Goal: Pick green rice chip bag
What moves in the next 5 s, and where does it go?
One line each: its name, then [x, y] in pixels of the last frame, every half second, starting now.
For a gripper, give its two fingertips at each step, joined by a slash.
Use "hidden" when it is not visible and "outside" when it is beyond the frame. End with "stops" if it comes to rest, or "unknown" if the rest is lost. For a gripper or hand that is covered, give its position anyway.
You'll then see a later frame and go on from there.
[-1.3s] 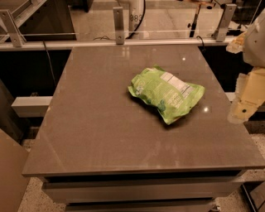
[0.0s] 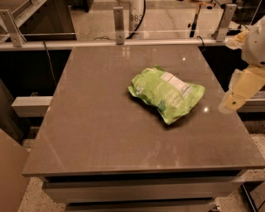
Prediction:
green rice chip bag: [166, 94] [166, 94] [166, 94] [166, 94] [166, 94] [166, 94] [166, 94] [166, 94] [165, 93] [162, 90] [158, 84]
robot gripper: [223, 110]/[226, 44] [218, 106]/[222, 45] [212, 102]/[218, 47] [205, 98]/[210, 51] [195, 96]/[200, 54] [192, 96]/[196, 56] [185, 96]/[189, 59] [176, 96]/[179, 62] [164, 96]/[168, 69] [155, 92]/[160, 72] [152, 83]/[156, 66]

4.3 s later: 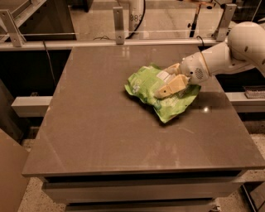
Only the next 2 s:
green rice chip bag: [163, 92] [159, 86] [156, 80] [159, 63] [163, 42]
robot gripper: [157, 95]/[162, 73] [153, 86]/[157, 68] [149, 77]/[152, 63] [151, 61]/[155, 44] [154, 41]/[157, 22]

